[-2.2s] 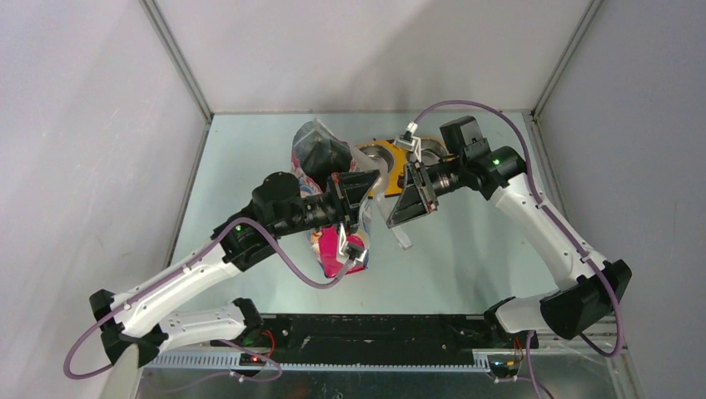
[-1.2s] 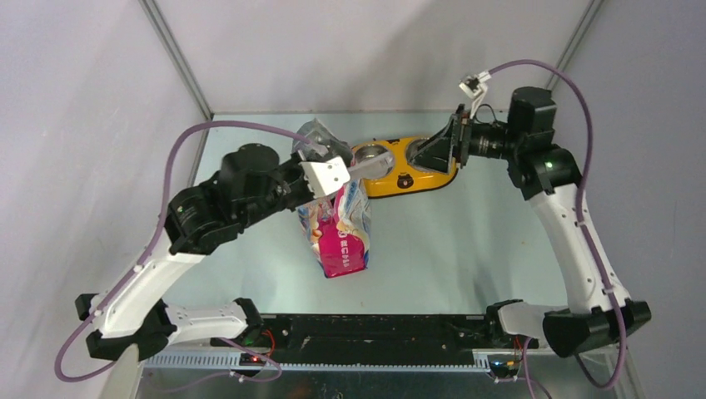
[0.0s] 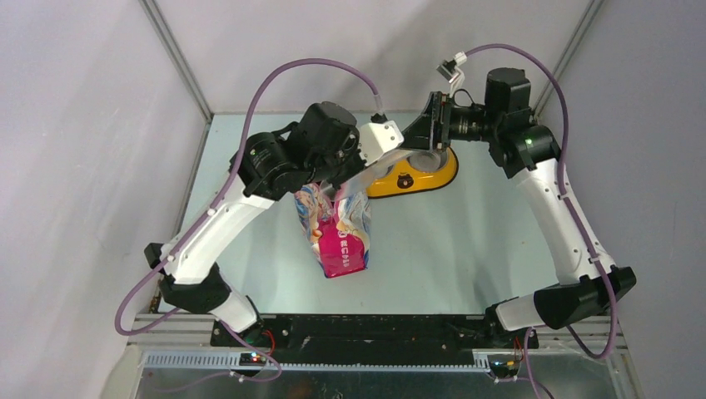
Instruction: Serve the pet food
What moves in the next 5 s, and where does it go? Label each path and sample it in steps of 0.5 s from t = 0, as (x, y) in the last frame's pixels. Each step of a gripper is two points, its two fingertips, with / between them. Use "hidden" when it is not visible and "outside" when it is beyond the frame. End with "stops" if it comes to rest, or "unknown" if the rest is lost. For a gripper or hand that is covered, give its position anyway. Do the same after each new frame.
clear plastic scoop: (365, 176) (367, 176) (371, 175) (374, 174) (381, 169) (373, 134) (346, 141) (330, 155) hidden hidden hidden
robot's left gripper: (355, 163)/(355, 163) (359, 164)/(359, 164) (362, 163)/(362, 163) (365, 166)/(365, 166) (358, 155)/(370, 172) (273, 133)/(306, 144) (294, 167)/(295, 168) (301, 145)/(301, 145) (300, 152)/(311, 153) (255, 143)/(279, 146) (246, 152)/(271, 156)
robot's right gripper: (389, 145)/(397, 144) (386, 149)/(392, 148) (389, 147)/(395, 147) (392, 153)/(395, 153) (396, 153)/(398, 152) (408, 114)/(412, 112) (354, 129)/(358, 124) (337, 146)/(342, 142) (334, 157)/(338, 153) (327, 193)/(331, 188) (323, 193)/(326, 191)

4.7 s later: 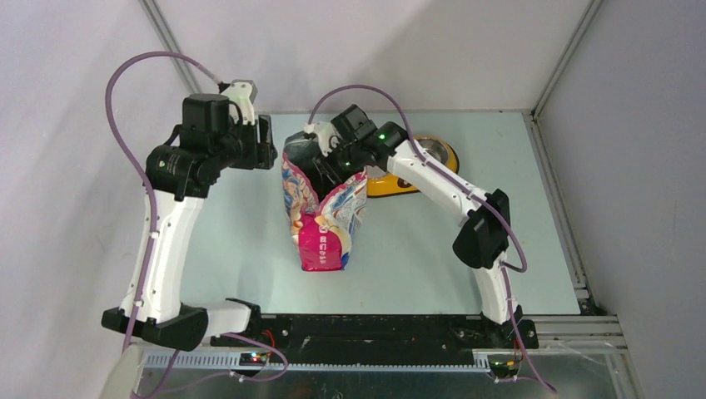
clear plastic scoop: hidden hidden (328, 170) (334, 164) (343, 157) (353, 151) (380, 140) (416, 132) (442, 143) (443, 153) (445, 155)
robot's left gripper: (250, 150)/(275, 152) (241, 163)/(266, 171) (250, 162)/(274, 172) (238, 162)/(262, 175) (232, 160)/(256, 175) stops
robot's right gripper: (325, 195)/(328, 191) (331, 175)/(335, 174) (338, 147)/(341, 149) (353, 129)/(355, 133) (363, 137)/(364, 142) (378, 129)/(378, 134) (415, 119)/(415, 124) (456, 116)/(456, 120) (472, 133)/(473, 138) (470, 139)/(472, 144) (465, 138)/(469, 141)

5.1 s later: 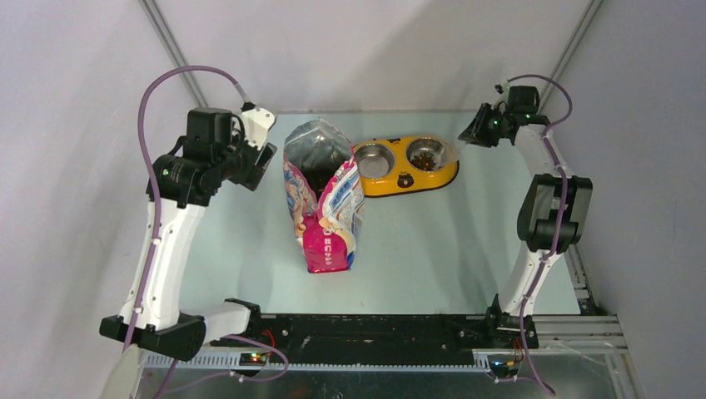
clear plastic scoop: (446, 154) (453, 122) (403, 133) (352, 145) (327, 151) hidden hidden hidden (336, 169) (335, 163) (334, 156)
robot's left gripper: (235, 156)/(260, 171) (247, 140)/(273, 149) (277, 140)/(297, 142) (303, 148)/(303, 148) (314, 149)/(314, 149) (317, 151)/(317, 151) (320, 150)/(320, 150) (317, 150)/(317, 150) (313, 149)/(313, 149) (306, 148)/(306, 148) (300, 148)/(300, 148)
robot's right gripper: (460, 138)/(465, 140) (465, 109)/(471, 109) (390, 92)/(395, 90) (347, 137)/(352, 134) (335, 158)/(339, 153) (330, 184)/(333, 179) (331, 191)/(333, 187) (331, 180)/(333, 178) (337, 152)/(340, 154) (346, 142)/(349, 145) (361, 133)/(363, 136)

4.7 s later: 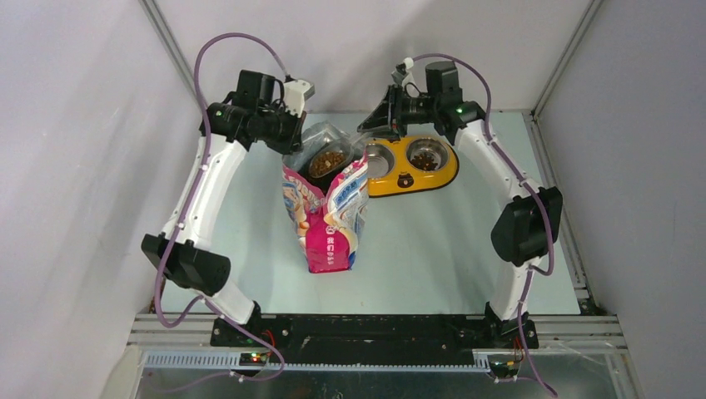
pink pet food bag: (325, 195) (324, 195) (323, 197) (323, 199) (322, 199) (319, 199) stops
clear plastic scoop: (333, 158) (335, 154) (339, 148) (343, 151) (355, 141) (378, 133) (399, 124) (400, 138) (399, 154) (400, 152) (407, 143)
robot's left gripper: (302, 148)/(302, 148) (297, 150)/(297, 150) (286, 151)/(286, 151) (285, 151)/(285, 151) (284, 153)/(284, 153) (283, 157)/(283, 157) (282, 159)/(282, 159) (273, 168)/(273, 168) (274, 171)/(274, 171) (278, 172)/(278, 172) (287, 171)/(287, 171)
robot's right gripper: (358, 131)/(360, 134) (363, 132)/(365, 136) (370, 125)/(371, 130) (373, 131)/(373, 135) (387, 123)/(387, 127) (411, 116)/(411, 121) (435, 112)/(434, 116) (427, 135)/(428, 139) (417, 140)/(420, 144) (411, 137)/(415, 139) (398, 134)/(404, 132)

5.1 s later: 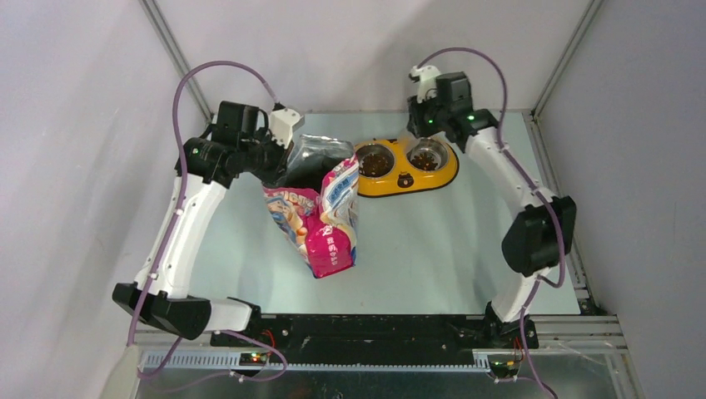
clear plastic scoop: (409, 140) (405, 95) (353, 131) (317, 169) hidden hidden hidden hidden hidden (333, 169) (329, 162)
robot's left gripper: (288, 172)/(288, 172) (273, 158)/(292, 166) (285, 158)/(285, 158) (294, 157)/(294, 157) (297, 156)/(297, 156) (298, 156)/(298, 156) (298, 156)/(298, 156) (297, 156)/(297, 156) (294, 158)/(294, 158) (288, 164)/(288, 164) (284, 163)/(284, 163)
robot's right gripper: (410, 127)/(416, 125) (435, 82)/(440, 82) (344, 115)/(347, 111) (323, 152)/(327, 147) (323, 165)/(327, 160) (326, 192)/(330, 187) (325, 195)/(328, 191) (324, 192)/(326, 189) (330, 174)/(333, 173) (335, 154)/(337, 155) (349, 138)/(351, 142)

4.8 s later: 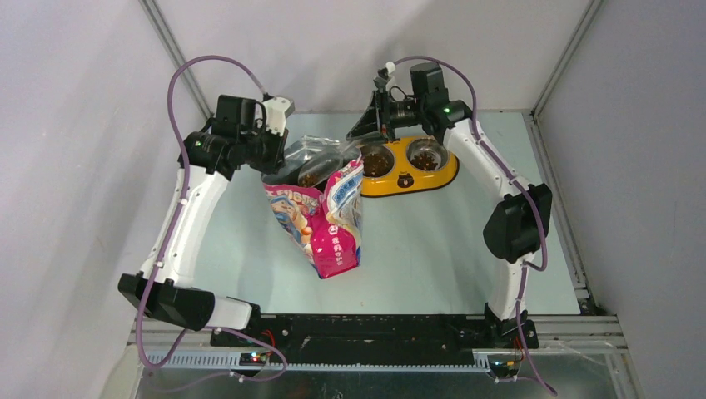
clear plastic scoop: (325, 164) (336, 155) (336, 152) (369, 130) (419, 123) (442, 141) (448, 145) (450, 144) (412, 101) (343, 125) (315, 144)
robot's left gripper: (285, 164)/(285, 164) (283, 161)/(283, 161) (282, 159)/(282, 159) (280, 157)/(280, 157) (282, 156)/(282, 156) (284, 158)/(284, 158) (284, 159)/(284, 159) (285, 160)/(285, 160) (281, 155)/(293, 160) (275, 161)/(289, 164) (301, 166)/(301, 166)
robot's right gripper: (346, 139)/(349, 142) (364, 132)/(366, 137) (365, 127)/(366, 132) (400, 107)/(400, 111) (449, 112)/(449, 117) (474, 127)/(475, 132) (474, 130)/(477, 134) (459, 126)/(465, 127) (433, 97)/(438, 95) (367, 101)/(371, 97) (327, 156)/(330, 152)

